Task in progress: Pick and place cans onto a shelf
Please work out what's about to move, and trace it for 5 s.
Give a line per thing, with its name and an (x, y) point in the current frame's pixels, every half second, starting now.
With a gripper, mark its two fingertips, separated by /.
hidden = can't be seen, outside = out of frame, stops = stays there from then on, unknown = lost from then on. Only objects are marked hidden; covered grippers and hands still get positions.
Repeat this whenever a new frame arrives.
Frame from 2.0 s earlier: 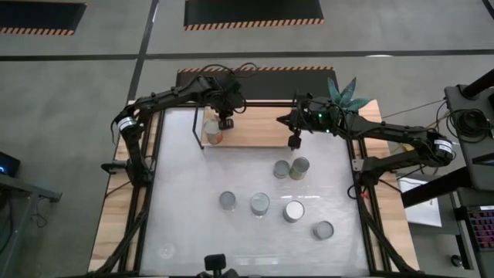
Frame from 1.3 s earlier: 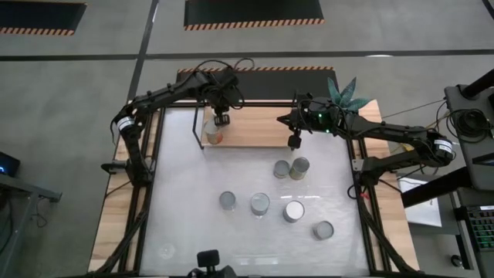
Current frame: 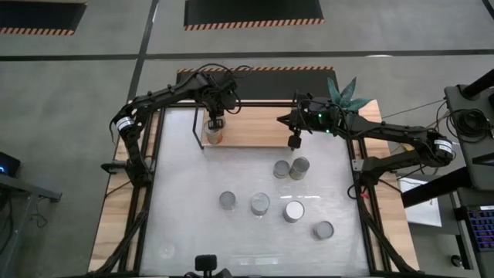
robot's left gripper: (220, 114)/(220, 114) (217, 115)/(217, 115) (217, 114)/(217, 114) (215, 115)/(215, 115) (214, 115)/(214, 115) (218, 114)/(218, 114) (231, 140)/(231, 140) (223, 136)/(223, 136) stops
robot's right gripper: (277, 119)/(277, 119) (277, 119)/(277, 119) (277, 119)/(277, 119) (277, 119)/(277, 119) (277, 119)/(277, 119) (277, 120)/(277, 120) (277, 155)/(277, 155) (306, 166)/(307, 165) (298, 174)/(307, 163) (295, 175)/(306, 162) (307, 175)/(315, 163)

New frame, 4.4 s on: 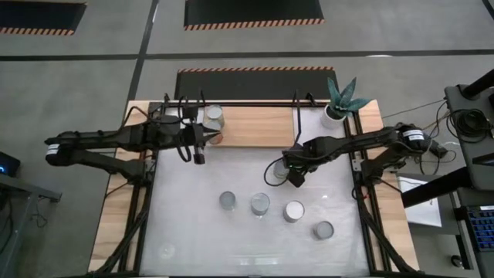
yellow-green can: hidden hidden hidden (261, 145) (251, 135) (251, 134) (252, 134) (251, 132) (251, 130) hidden hidden
robot's left gripper: (220, 131)/(220, 131) (222, 133)/(222, 133) (220, 135)/(220, 135) (228, 142)/(228, 142) (210, 135)/(210, 135) (202, 133)/(202, 133) stops
robot's right gripper: (295, 176)/(307, 163) (299, 175)/(308, 165) (295, 171)/(302, 158) (261, 147)/(263, 131) (255, 137)/(255, 122) (252, 138)/(254, 123) (251, 135)/(253, 120) (251, 129)/(251, 124) (251, 130)/(251, 130) (251, 118)/(251, 118) (251, 113)/(251, 112)

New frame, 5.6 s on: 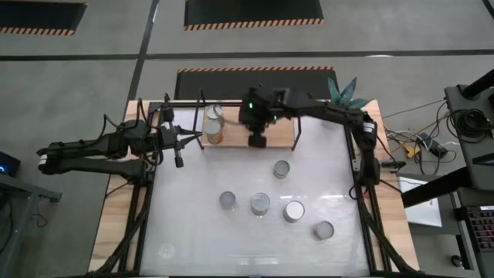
pale blue can: (260, 205) (260, 205) (260, 205) (260, 205) (259, 204) (258, 204) (256, 199) (255, 182) (255, 148) (256, 140) (256, 139)
robot's right gripper: (246, 129)/(246, 129) (244, 179)/(244, 179) (263, 191)/(263, 190) (261, 200)/(262, 195) (259, 198)/(261, 188) (257, 195)/(257, 194) (254, 194)/(254, 194) (253, 176)/(253, 176) (254, 133)/(254, 133) (256, 126)/(256, 126) (256, 124)/(256, 123)

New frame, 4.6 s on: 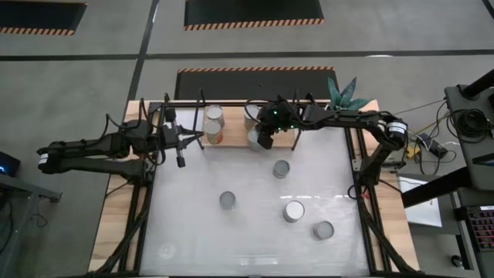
robot's left gripper: (205, 133)/(205, 133) (205, 133)/(205, 133) (205, 133)/(205, 133) (213, 139)/(213, 139) (234, 147)/(234, 147) (237, 143)/(237, 143) (247, 129)/(247, 129) (253, 130)/(253, 130) (253, 130)/(253, 130) (252, 130)/(252, 130) (254, 136)/(254, 136)
robot's right gripper: (255, 126)/(255, 126) (256, 124)/(257, 122) (257, 121)/(259, 115) (261, 145)/(261, 145) (255, 146)/(255, 146) (260, 137)/(260, 136) (262, 131)/(262, 131) (263, 136)/(263, 136) (262, 146)/(262, 146) (261, 137)/(261, 137) (263, 131)/(263, 131)

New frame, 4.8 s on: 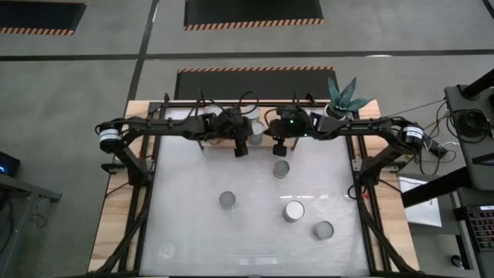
pale blue can: (255, 134) (255, 133) (254, 133) (252, 134) (246, 137) (246, 138) (248, 138) (252, 138) stops
robot's left gripper: (253, 133)/(253, 133) (253, 127)/(253, 127) (251, 129)/(251, 129) (251, 128)/(251, 128) (240, 132)/(240, 132) (239, 130)/(239, 130) (236, 136)/(236, 136) (244, 137)/(244, 137) (243, 139)/(243, 139) (243, 139)/(243, 139) (239, 139)/(239, 139)
robot's right gripper: (263, 132)/(263, 132) (264, 131)/(264, 130) (264, 131)/(264, 131) (262, 129)/(262, 129) (264, 130)/(264, 130) (262, 133)/(262, 133) (262, 137)/(262, 136) (262, 137)/(262, 137) (263, 141)/(263, 141) (263, 141)/(263, 141) (262, 146)/(262, 145)

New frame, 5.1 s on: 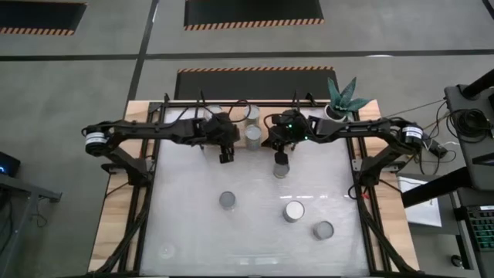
short grey can: (281, 169) (281, 169) (281, 169) (281, 169) (281, 169) (281, 169) hidden hidden hidden (277, 138) (278, 135)
robot's left gripper: (238, 140)/(238, 140) (240, 139)/(240, 139) (240, 139)/(240, 139) (234, 142)/(234, 142) (222, 139)/(222, 139) stops
robot's right gripper: (260, 145)/(260, 145) (260, 136)/(260, 136) (262, 134)/(262, 134) (266, 148)/(266, 148) (287, 168)/(287, 168) (287, 172)/(289, 169) (281, 178)/(290, 166) (275, 176)/(284, 164) (273, 174)/(280, 164) (269, 155)/(272, 141) (277, 141)/(278, 127)

